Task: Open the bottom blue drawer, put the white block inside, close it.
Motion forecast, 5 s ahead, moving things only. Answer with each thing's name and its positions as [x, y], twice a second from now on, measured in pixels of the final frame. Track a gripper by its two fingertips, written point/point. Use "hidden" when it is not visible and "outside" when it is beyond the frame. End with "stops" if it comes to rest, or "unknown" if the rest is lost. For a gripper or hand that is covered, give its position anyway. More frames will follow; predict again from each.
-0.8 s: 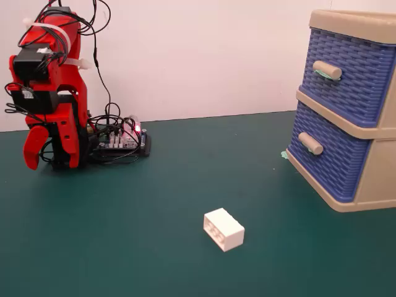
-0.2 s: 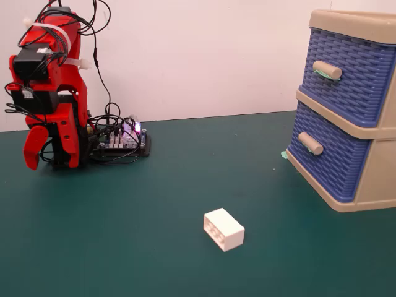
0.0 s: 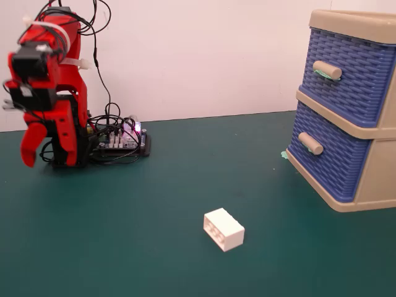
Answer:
white block: [224, 230] [224, 230] [224, 230] [224, 230] [224, 230] [224, 230] [224, 230] [224, 230] [224, 230] [228, 217] [248, 154]
blue woven drawer: [351, 148] [351, 148] [351, 148] [351, 148] [351, 148] [347, 149] [323, 151] [317, 151] stops
red robot gripper: [71, 165]/[30, 166] [106, 101]/[60, 122] [208, 122]/[182, 151] [295, 138]/[285, 172] [316, 134]/[309, 161] [310, 134]/[304, 153] [268, 139]/[262, 153] [252, 144]/[228, 159] [244, 161]/[203, 179] [241, 206]/[203, 222] [262, 144]/[230, 163]

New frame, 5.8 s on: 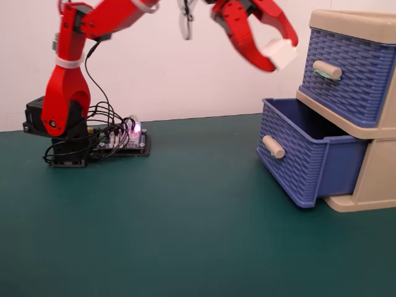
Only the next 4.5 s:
white block: [279, 53] [299, 73] hidden hidden hidden hidden hidden hidden hidden hidden
blue woven drawer: [317, 151] [317, 151] [317, 151] [322, 151] [335, 150] [349, 149] stops
red robot gripper: [295, 44]/[273, 69] [315, 66]/[294, 90] [298, 69]/[269, 93] [272, 81]/[238, 100] [293, 104]/[261, 124] [313, 128]/[284, 149] [217, 85]/[173, 104] [79, 162]/[33, 165] [79, 166]/[36, 168] [79, 166]/[36, 168]

